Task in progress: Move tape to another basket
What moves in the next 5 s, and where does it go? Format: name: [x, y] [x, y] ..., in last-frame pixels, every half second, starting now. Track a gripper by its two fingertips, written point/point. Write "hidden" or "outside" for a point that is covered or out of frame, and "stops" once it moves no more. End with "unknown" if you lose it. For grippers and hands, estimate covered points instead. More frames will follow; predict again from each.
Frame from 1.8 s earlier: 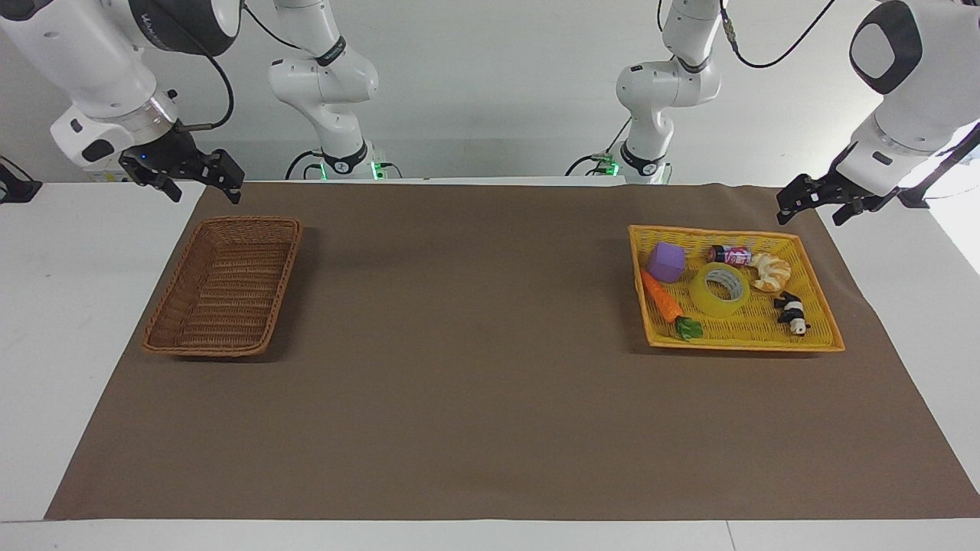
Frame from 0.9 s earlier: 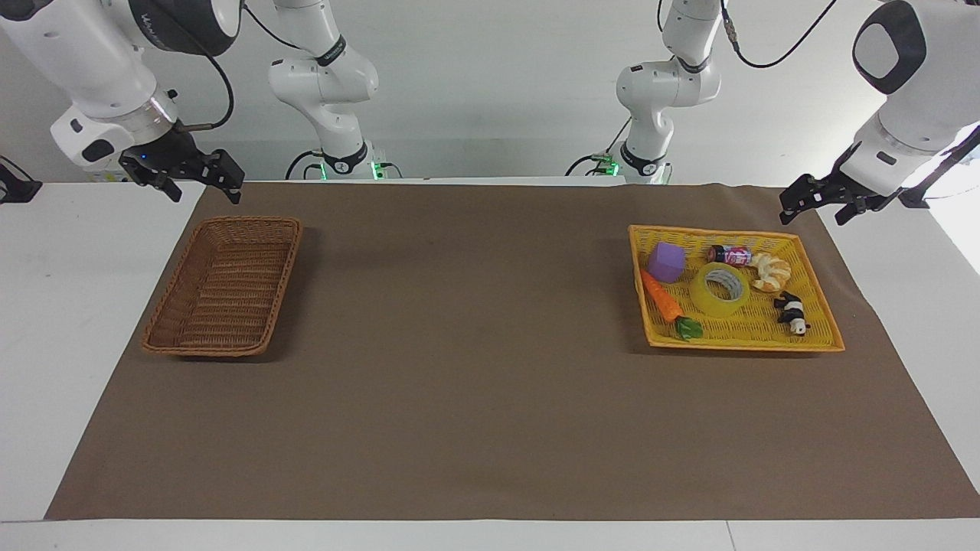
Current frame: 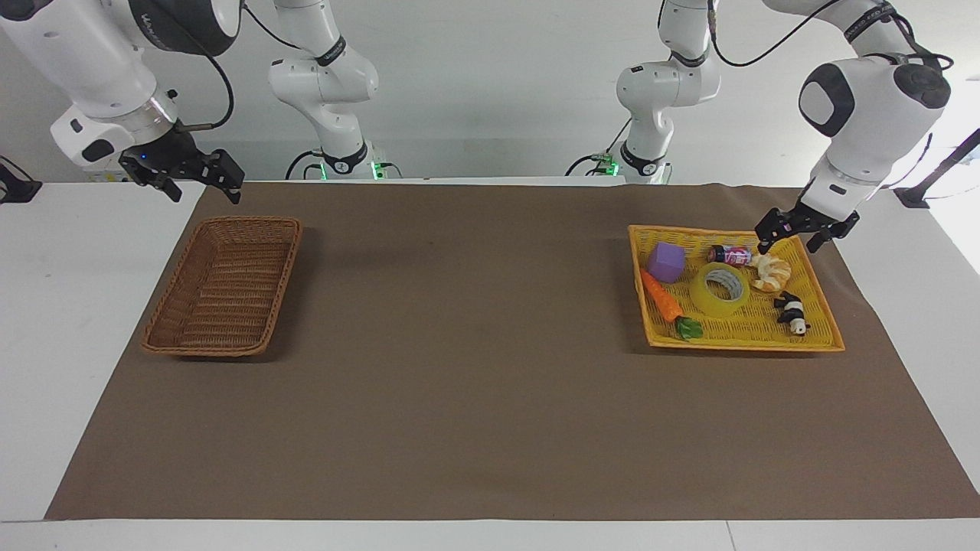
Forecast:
yellow tape roll: [720, 289] [720, 289] [720, 289] [720, 289] [720, 289] [716, 285] [730, 280] [674, 275] [578, 264] [549, 256] [545, 254]
robot's left gripper: [763, 251]/[809, 249] [749, 264]/[791, 261] [738, 279]/[778, 277] [729, 286]/[769, 285] [728, 288]/[752, 288] [727, 289]/[741, 288] [740, 289]/[750, 290] [712, 283]/[723, 284] [583, 277]/[593, 279] [560, 267]/[570, 270] [561, 267]/[571, 270]
robot's right gripper: [180, 198]/[235, 200] [180, 198]/[235, 200] [180, 198]/[235, 200] [180, 198]/[235, 200] [180, 198]/[235, 200] [180, 198]/[235, 200] [180, 198]/[235, 200] [180, 198]/[235, 200] [180, 198]/[234, 200] [219, 205]/[270, 193] [333, 242]/[360, 215]

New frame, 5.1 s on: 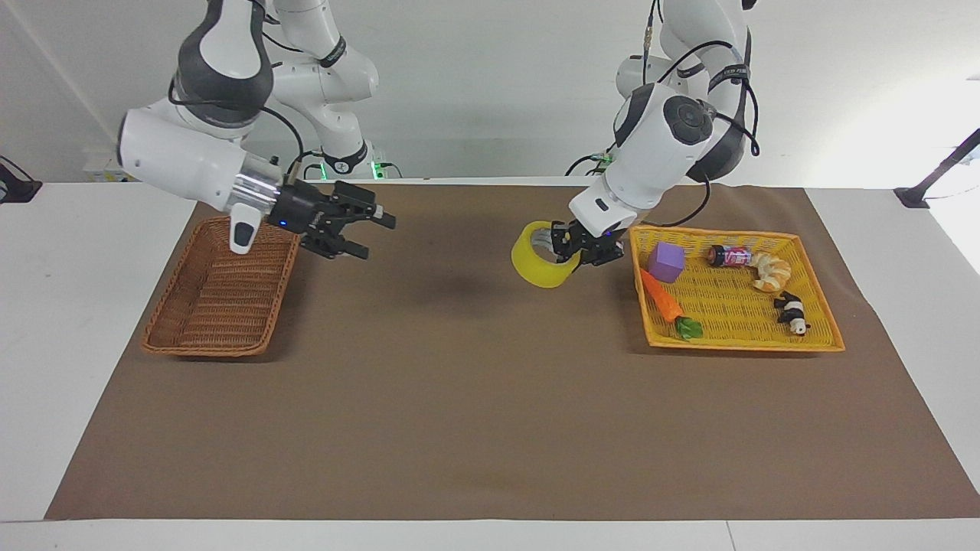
yellow tape roll: [545, 254] [547, 254] [548, 256] [548, 256] [547, 256] [545, 257] [512, 265] [383, 279] [247, 259] [236, 269] [237, 271]
robot's left gripper: [561, 267]/[571, 270] [562, 268]/[572, 271] [563, 268]/[573, 271] [563, 268]/[573, 271] [562, 268]/[572, 271] [557, 265]/[585, 273] [606, 231]/[653, 244] [730, 231]/[781, 233] [770, 228]/[819, 228] [780, 230]/[830, 228] [797, 226]/[848, 222]
robot's right gripper: [367, 253]/[392, 225] [467, 275]/[489, 251] [512, 271]/[538, 248] [516, 269]/[541, 247] [524, 264]/[539, 250] [523, 263]/[538, 250] [498, 269]/[512, 255] [359, 283]/[368, 269] [227, 260]/[233, 247] [217, 270]/[226, 257] [219, 271]/[229, 258]

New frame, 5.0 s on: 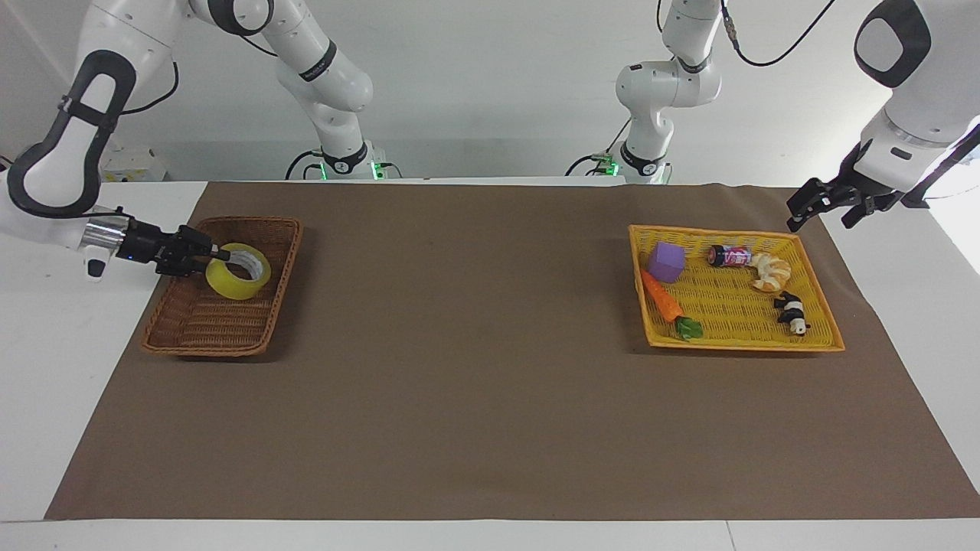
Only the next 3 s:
robot's left gripper: [797, 226]/[848, 222] [779, 223]/[832, 221] stops
robot's right gripper: [219, 271]/[229, 258] [195, 277]/[220, 254] [173, 256]/[214, 232] [198, 200]/[249, 196] [197, 197]/[251, 198] [180, 204]/[234, 207] [180, 204]/[233, 207]

